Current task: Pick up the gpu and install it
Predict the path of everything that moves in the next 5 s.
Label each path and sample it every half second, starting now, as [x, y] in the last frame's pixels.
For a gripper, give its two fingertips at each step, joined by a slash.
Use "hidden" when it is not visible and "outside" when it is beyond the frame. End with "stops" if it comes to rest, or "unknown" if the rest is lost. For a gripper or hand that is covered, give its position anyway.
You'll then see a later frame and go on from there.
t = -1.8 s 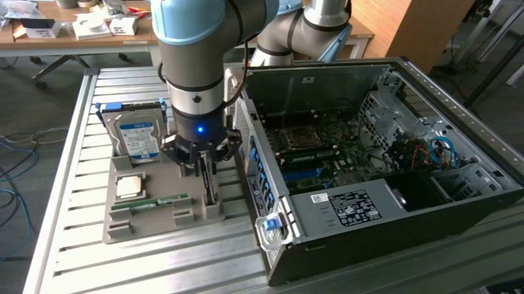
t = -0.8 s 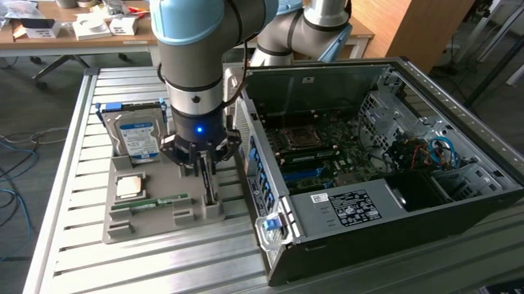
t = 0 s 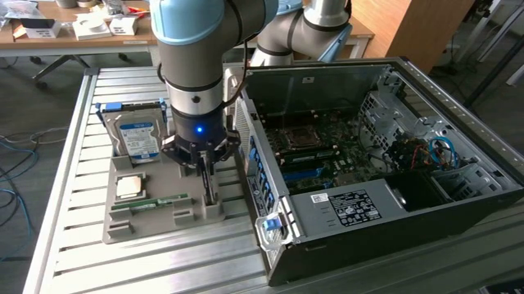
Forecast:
black graphics card: [206, 175] [205, 175] [205, 175] [205, 174] [205, 174] [205, 174] [205, 173] [204, 167] [204, 161] [204, 154] [204, 147]
robot gripper: [201, 176]/[211, 174] [201, 176]/[211, 174] [201, 176]/[211, 174] [201, 175]/[210, 174] [201, 175]/[210, 173] [201, 174]/[210, 173] [201, 174]/[210, 172] [201, 168]/[210, 166] [200, 162]/[210, 161] [200, 156]/[210, 154] [199, 148]/[209, 146]

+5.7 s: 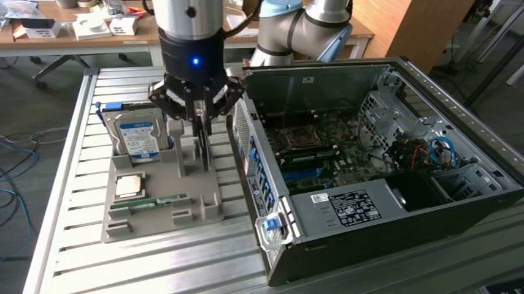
black graphics card: [203, 136] [202, 126] [202, 116] [202, 106] [201, 97] [201, 87] [200, 78] [200, 69] [201, 61] [213, 58] [228, 58]
robot gripper: [197, 136]/[209, 135] [196, 127]/[209, 125] [195, 117]/[208, 115] [194, 107]/[207, 105] [193, 97]/[207, 96] [192, 88]/[207, 86] [191, 78]/[206, 77] [191, 69]/[207, 67] [191, 59]/[208, 57] [204, 57]/[220, 55] [220, 56]/[235, 54]

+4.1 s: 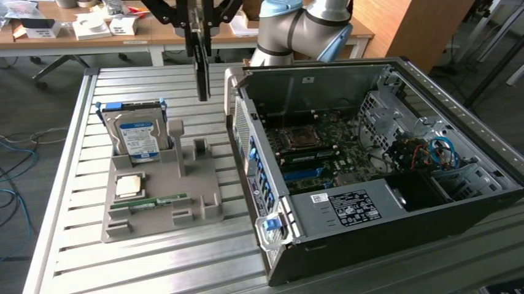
black graphics card: [201, 59] [216, 58] [230, 58] [245, 57] [260, 56] [274, 55] [288, 54] [303, 53] [317, 52] [330, 51] [339, 51]
robot gripper: [192, 57]/[208, 56] [207, 56]/[223, 55] [223, 56]/[238, 54] [239, 55]/[253, 53] [255, 54]/[269, 52] [270, 53]/[283, 51] [285, 52]/[298, 51] [301, 51]/[313, 50] [315, 51]/[327, 49] [329, 51]/[340, 48] [338, 51]/[350, 47]

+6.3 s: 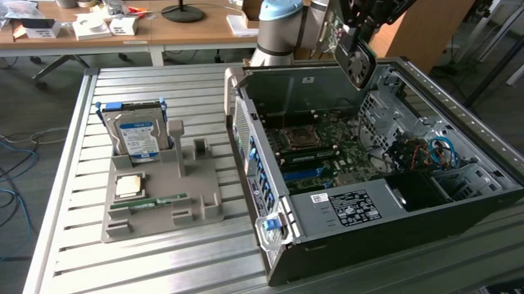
black graphics card: [349, 51] [348, 57] [346, 62] [344, 67] [342, 72] [341, 77] [339, 81] [337, 85] [336, 89] [334, 93] [333, 97]
robot gripper: [350, 52]/[361, 48] [348, 57]/[359, 53] [346, 63]/[357, 59] [344, 68]/[355, 64] [342, 73]/[353, 69] [341, 78]/[351, 74] [339, 82]/[349, 78] [337, 87]/[348, 82] [336, 91]/[346, 87] [334, 95]/[344, 91] [333, 99]/[342, 95]

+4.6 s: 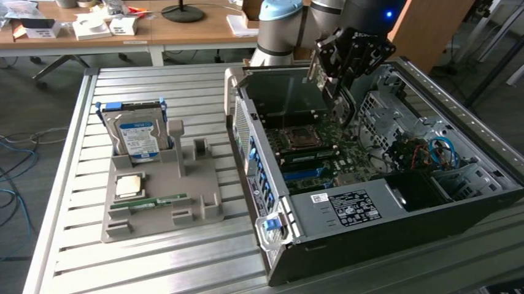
black graphics card: [334, 94] [332, 98] [331, 101] [330, 105] [330, 107] [335, 107] [342, 106] [348, 106] stops
robot gripper: [334, 96]/[344, 91] [332, 100]/[342, 96] [330, 104]/[340, 100] [329, 107]/[339, 103] [329, 109]/[339, 105] [335, 109]/[345, 105] [342, 109]/[352, 105] [348, 108]/[358, 104] stops

